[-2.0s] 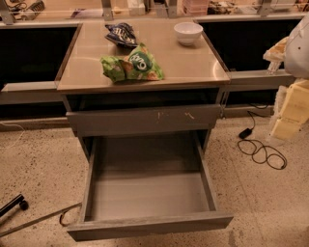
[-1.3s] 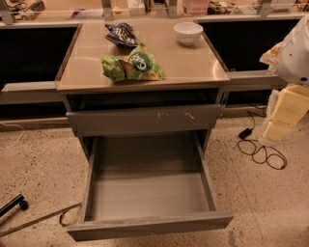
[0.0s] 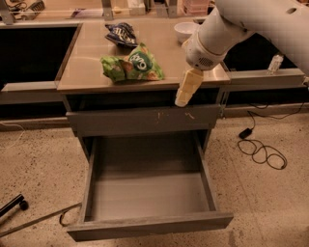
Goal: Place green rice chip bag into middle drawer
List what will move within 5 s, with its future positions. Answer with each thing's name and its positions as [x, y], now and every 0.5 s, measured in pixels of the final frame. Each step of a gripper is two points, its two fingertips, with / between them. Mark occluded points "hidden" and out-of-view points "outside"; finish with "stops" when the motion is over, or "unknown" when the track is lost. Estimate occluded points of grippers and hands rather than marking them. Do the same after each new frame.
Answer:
green rice chip bag: [133, 66] [133, 66] [134, 65] [134, 66] [132, 67] [132, 64] [133, 62] [136, 48] [129, 41] [122, 55] [126, 96]
robot gripper: [180, 104]/[183, 46] [166, 93]/[167, 39] [152, 89]/[151, 42] [144, 87]/[142, 45] [140, 80]/[138, 40] [138, 75]/[135, 51] [138, 69]/[136, 56] [142, 53]/[142, 41] [138, 47]/[139, 31] [132, 62]/[135, 42] [135, 102]/[139, 82]

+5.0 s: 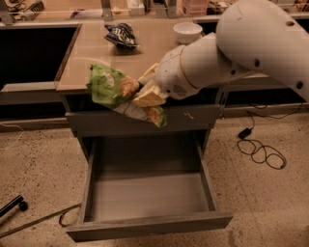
green rice chip bag: [126, 96] [130, 106] [140, 137] [143, 154] [147, 162] [153, 176] [159, 192] [161, 196] stops
robot gripper: [135, 102]/[139, 82] [138, 111]/[141, 93] [147, 140]/[149, 125] [150, 158]/[152, 146] [153, 165]/[154, 154] [157, 178]/[159, 168] [162, 193]/[164, 185] [164, 198]/[166, 190] [164, 197]/[166, 189] [162, 202]/[166, 188] [160, 206]/[167, 187]

